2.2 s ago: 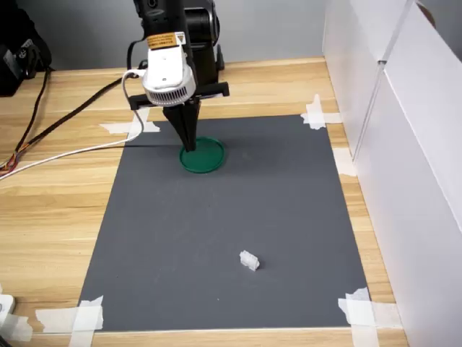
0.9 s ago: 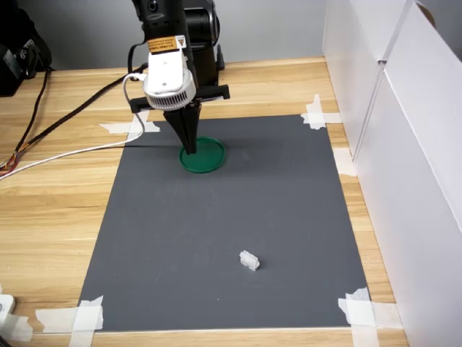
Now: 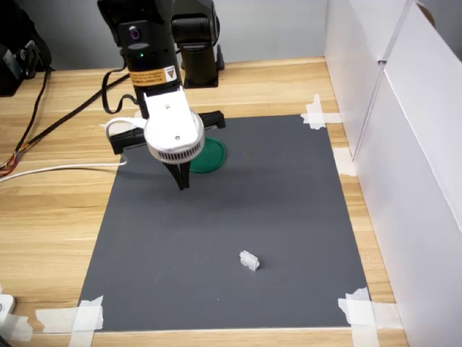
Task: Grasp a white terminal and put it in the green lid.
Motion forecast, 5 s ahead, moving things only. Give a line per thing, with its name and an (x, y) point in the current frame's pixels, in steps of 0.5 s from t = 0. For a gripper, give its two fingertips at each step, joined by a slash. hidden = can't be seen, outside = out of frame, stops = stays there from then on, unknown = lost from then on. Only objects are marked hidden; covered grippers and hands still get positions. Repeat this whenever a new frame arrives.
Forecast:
white terminal: (250, 260) (250, 260) (250, 260) (250, 260) (250, 260) (250, 260) (250, 260) (252, 260) (255, 217) (241, 147) (216, 114)
gripper: (185, 182)/(185, 182) (197, 189)/(197, 189) (226, 192)/(218, 199) (259, 185)/(220, 214) (259, 199)/(225, 233) (266, 221)/(236, 255) (262, 237)/(233, 271) (253, 252)/(243, 263) (254, 225)/(249, 230) (239, 141)/(234, 145) (211, 112)/(206, 115)

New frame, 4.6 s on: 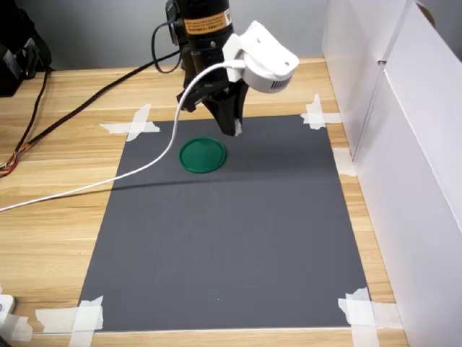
white terminal: (236, 127) (209, 110) (200, 109) (192, 134) (182, 147) (178, 148) stops
gripper: (234, 128)/(230, 132) (203, 110)/(198, 113) (199, 109)/(195, 112) (198, 117)/(189, 123) (207, 114)/(182, 132) (204, 92)/(178, 107) (177, 88)/(158, 98) (179, 90)/(179, 90) (180, 103)/(175, 106) (181, 101)/(149, 119) (183, 120)/(155, 143)

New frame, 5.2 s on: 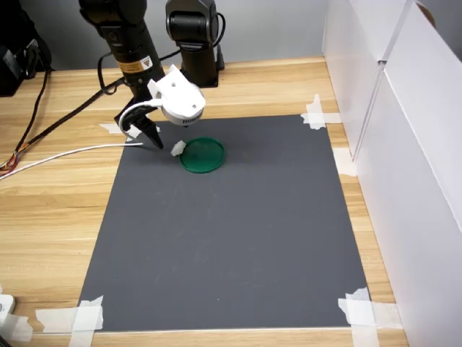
white terminal: (178, 148) (178, 148) (178, 148) (176, 147) (175, 139) (181, 127) (192, 135) (197, 144) (200, 145) (202, 147) (204, 149)
gripper: (186, 123)/(159, 146) (187, 129)/(162, 152) (189, 134)/(164, 158) (183, 141)/(169, 155) (176, 129)/(163, 140) (189, 116)/(177, 127) (195, 127)/(184, 139) (198, 137)/(189, 149) (202, 137)/(192, 151) (206, 134)/(190, 154) (200, 99)/(197, 100)

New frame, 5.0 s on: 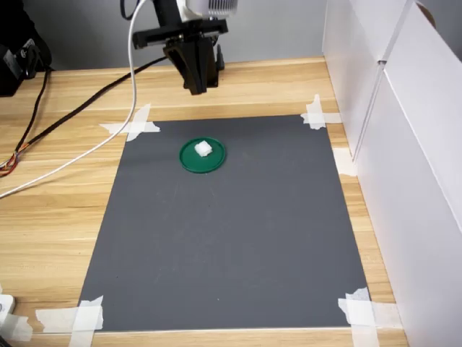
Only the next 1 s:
gripper: (200, 96)/(198, 96) (190, 48)/(190, 48) (200, 70)/(200, 70)

